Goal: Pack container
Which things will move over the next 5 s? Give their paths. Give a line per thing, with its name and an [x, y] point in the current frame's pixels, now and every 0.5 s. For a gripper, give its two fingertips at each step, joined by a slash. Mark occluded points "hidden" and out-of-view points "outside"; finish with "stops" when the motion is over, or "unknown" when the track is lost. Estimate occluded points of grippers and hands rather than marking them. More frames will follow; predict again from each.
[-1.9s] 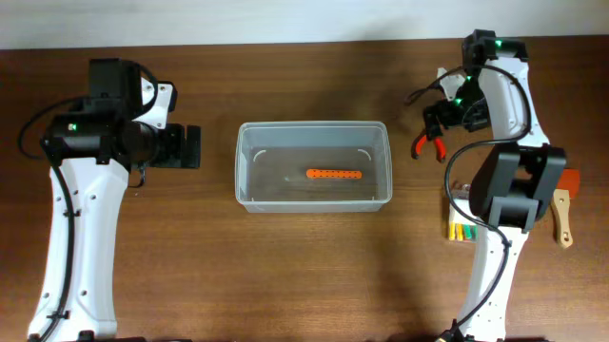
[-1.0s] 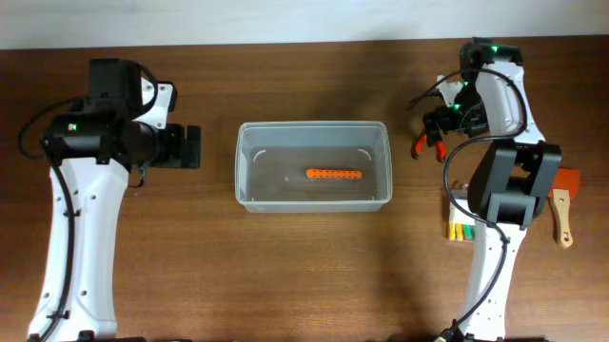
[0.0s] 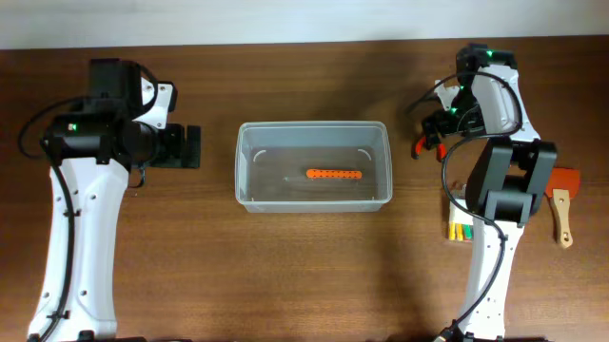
robot's right gripper: [430, 148]/[466, 139] [430, 147]/[466, 138] [429, 146]/[463, 138] [429, 146]/[462, 139] [429, 147]/[462, 139] [431, 147]/[460, 140] [430, 147]/[460, 141] [431, 148]/[461, 141] [433, 150]/[462, 143] [435, 150]/[461, 143] [424, 145]/[450, 137]

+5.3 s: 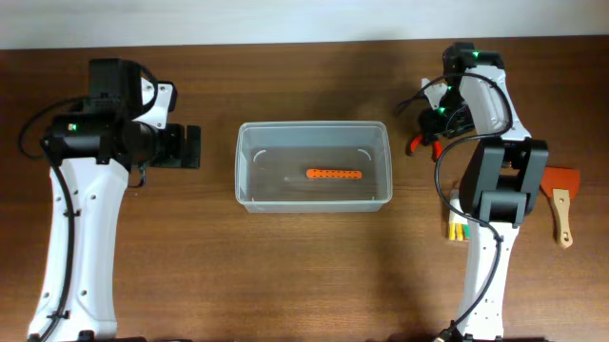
red-handled cutters: [426, 139] [426, 138] [428, 137] [430, 131] [425, 81] [358, 77] [343, 88] [390, 70] [384, 93] [365, 126] [352, 141]
robot's right gripper: [426, 144]/[446, 138] [430, 143]/[441, 140] [432, 144]/[439, 142] [437, 137]/[437, 137] [427, 80]/[428, 80] [363, 77]/[363, 77] [350, 88]/[351, 88] [395, 56]/[396, 56] [399, 116]/[399, 116] [378, 136]/[379, 136] [345, 150]/[345, 150]

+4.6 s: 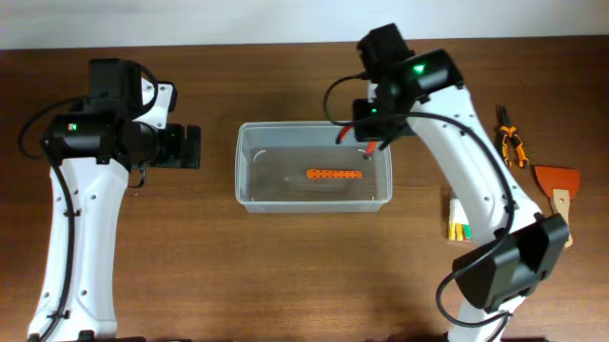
red-handled cutters: [362, 133] [350, 143] [338, 152] [330, 162] [333, 172] [338, 180] [341, 185] [344, 191] stops
robot's right gripper: [368, 133]/[369, 133] [344, 153]/[344, 152] [342, 162]/[343, 162] [340, 166]/[340, 167] [340, 179]/[343, 180] [340, 172]/[345, 174] [346, 121]/[371, 126] [425, 88]/[477, 98] [530, 88]/[587, 106] [525, 85]/[580, 88] [493, 119]/[539, 122]

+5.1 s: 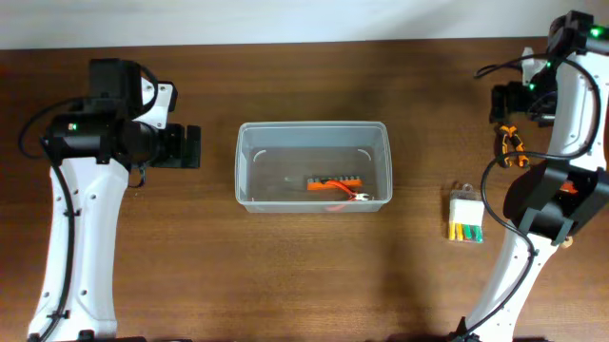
robot's right gripper: [491, 121]/[536, 123] [480, 135]/[522, 138] [472, 148]/[511, 153] [472, 144]/[512, 150] [471, 146]/[510, 152] [470, 146]/[510, 151] [470, 147]/[510, 153] [473, 144]/[508, 150] [475, 144]/[506, 149] [481, 145]/[512, 151] [484, 147]/[507, 152]

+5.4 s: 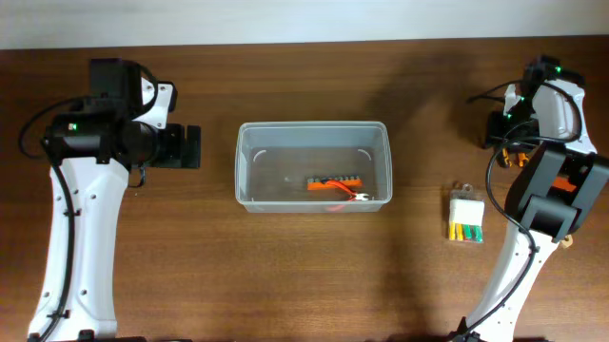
orange and black needle-nose pliers: [511, 140] [511, 140] [511, 140] [513, 139] [516, 137] [517, 129] [491, 97] [402, 95] [355, 127] [340, 153] [332, 161]
robot's right gripper: [485, 147]/[505, 150] [488, 145]/[505, 150] [491, 146]/[505, 149] [499, 149]/[508, 151] [501, 149]/[506, 150] [512, 136]/[516, 137] [475, 94]/[479, 94] [376, 92]/[381, 90] [336, 141]/[339, 138] [330, 167]/[333, 164] [325, 175]/[327, 172]

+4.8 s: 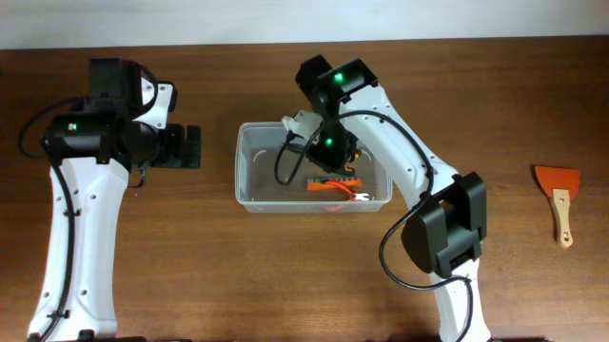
orange and black needle-nose pliers: [335, 158] [326, 167] [323, 172] stops
robot's right gripper: [326, 171]/[329, 168] [326, 183]/[328, 180] [322, 184]/[326, 177] [321, 191]/[332, 172] [338, 124]/[376, 93] [515, 67]/[582, 83] [542, 142]/[594, 177] [518, 154]/[572, 176] [466, 184]/[515, 185] [447, 205]/[491, 211] [448, 214]/[493, 222]

